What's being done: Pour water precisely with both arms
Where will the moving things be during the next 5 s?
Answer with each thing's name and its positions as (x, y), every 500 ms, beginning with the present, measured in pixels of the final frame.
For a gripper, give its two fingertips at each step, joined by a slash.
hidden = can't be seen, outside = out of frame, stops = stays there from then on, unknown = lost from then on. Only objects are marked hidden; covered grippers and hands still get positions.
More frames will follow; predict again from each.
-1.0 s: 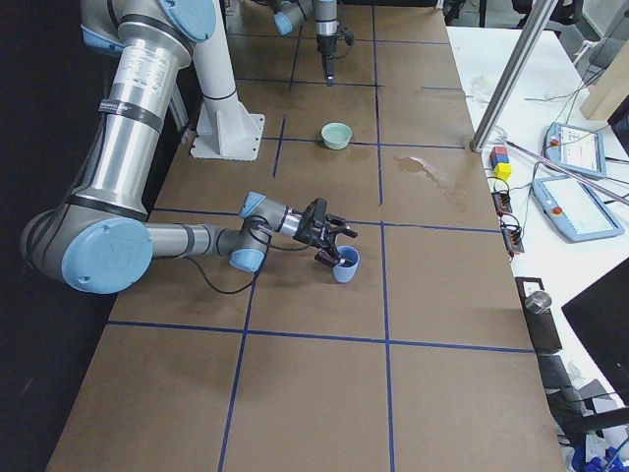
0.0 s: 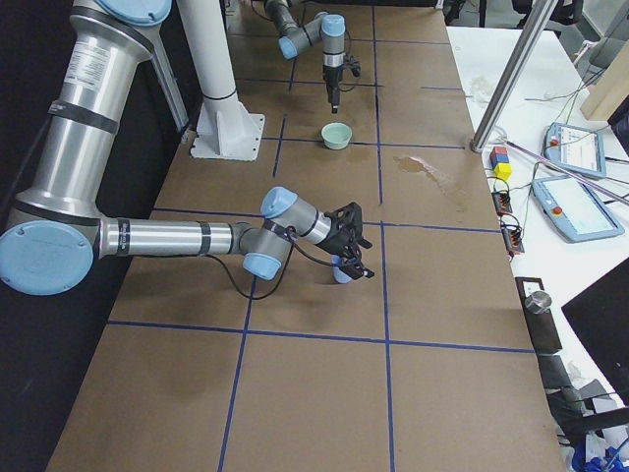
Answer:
pale green bowl: (336, 136) (336, 136) (336, 136) (336, 135) (336, 134) (335, 133) (335, 127) (336, 112) (337, 96) (338, 82) (339, 71)
robot's left gripper: (333, 105)/(337, 115) (334, 117)/(336, 126) (334, 123)/(336, 130) (334, 127)/(335, 131) (335, 129)/(336, 132) (335, 130)/(335, 131) (335, 125)/(335, 125) (335, 113)/(335, 114) (339, 98)/(339, 98) (341, 79)/(341, 80) (343, 62)/(343, 63)
robot's right gripper: (371, 250)/(373, 277) (367, 269)/(375, 297) (358, 277)/(369, 307) (356, 279)/(366, 310) (355, 279)/(365, 310) (354, 279)/(365, 310) (352, 280)/(363, 311) (347, 279)/(357, 311) (337, 278)/(346, 311) (322, 284)/(332, 317) (316, 287)/(326, 319)

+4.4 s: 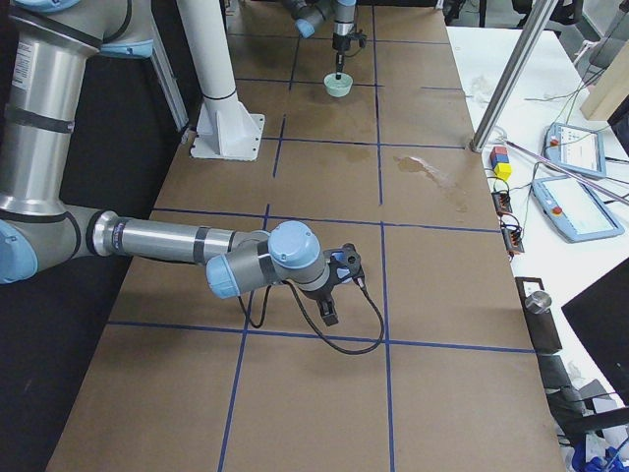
pale green bowl: (338, 85) (339, 74) (340, 63) (341, 55) stops
robot's left gripper: (341, 85)/(341, 85) (343, 67)/(343, 67) (345, 53)/(345, 54) (346, 51)/(346, 51) (345, 52)/(345, 52) (346, 50)/(346, 51) (357, 32)/(355, 39) (362, 19)/(360, 25) outside/(358, 3) outside outside
robot's right gripper: (326, 282)/(335, 315) (316, 287)/(327, 319) (315, 287)/(325, 320) (312, 287)/(322, 320) (310, 286)/(320, 319) (310, 286)/(319, 319) (309, 286)/(319, 319) (305, 270)/(311, 304) (305, 266)/(311, 299) (305, 272)/(310, 305) (297, 280)/(300, 314)

